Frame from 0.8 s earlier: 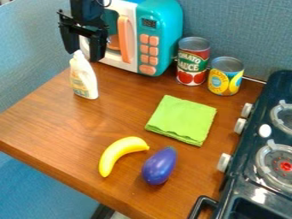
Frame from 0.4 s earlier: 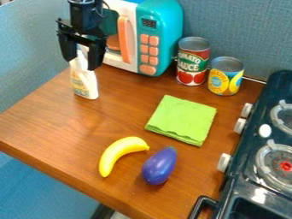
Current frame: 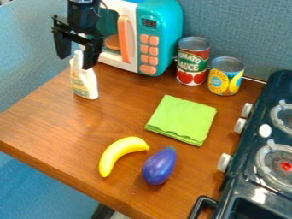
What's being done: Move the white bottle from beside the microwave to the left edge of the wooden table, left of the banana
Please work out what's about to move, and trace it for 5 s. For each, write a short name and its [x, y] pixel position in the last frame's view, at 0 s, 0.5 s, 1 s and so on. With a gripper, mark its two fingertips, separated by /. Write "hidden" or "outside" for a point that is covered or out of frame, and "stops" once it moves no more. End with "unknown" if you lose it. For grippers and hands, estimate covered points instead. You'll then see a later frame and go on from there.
white bottle: [83, 77] [83, 77] [83, 77] [81, 76] [80, 76] [80, 76] [68, 58] [31, 89] [9, 117] [29, 108] [36, 106]
black robot gripper: [63, 58]/[88, 68] [71, 52]/[94, 62] [73, 50]/[94, 58] [70, 51]/[86, 57] [67, 52]/[78, 56] [67, 53]/[77, 56] [53, 34]/[63, 37] [20, 63]/[26, 66] [0, 88]/[4, 91] [13, 83]/[20, 86] [17, 81]/[26, 85]

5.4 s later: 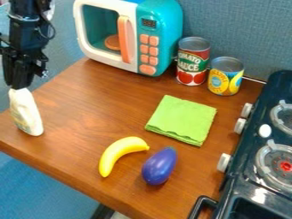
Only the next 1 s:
white bottle: [26, 110] [32, 109] [33, 109]
black robot gripper: [10, 84]/[20, 88] [14, 79]/[28, 85] [10, 64]/[34, 74]

